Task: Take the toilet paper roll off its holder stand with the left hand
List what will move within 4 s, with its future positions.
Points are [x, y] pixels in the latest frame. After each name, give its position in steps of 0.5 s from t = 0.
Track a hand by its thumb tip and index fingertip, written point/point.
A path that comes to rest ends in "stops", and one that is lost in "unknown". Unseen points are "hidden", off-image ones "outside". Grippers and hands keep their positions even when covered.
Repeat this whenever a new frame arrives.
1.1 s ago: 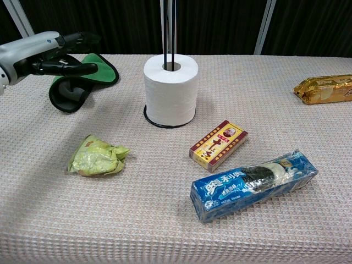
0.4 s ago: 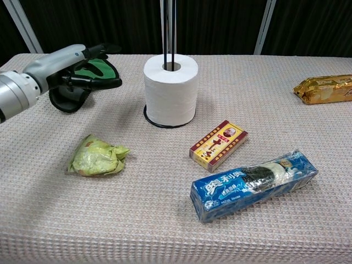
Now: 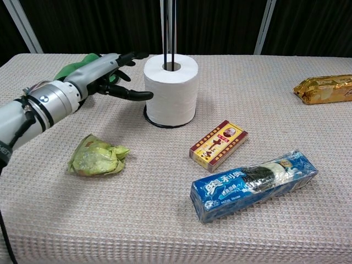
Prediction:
white toilet paper roll: [171, 90] [171, 90] [171, 90] [169, 64] [168, 34] hidden [30, 44] [23, 103] [23, 115]
left robot hand: [152, 95]/[148, 55] [172, 91]/[167, 52] [172, 99]/[168, 47] [170, 70]/[168, 29] [169, 38]/[165, 0] outside [17, 43]/[19, 22] [12, 114]/[9, 64] [9, 122]/[0, 79]

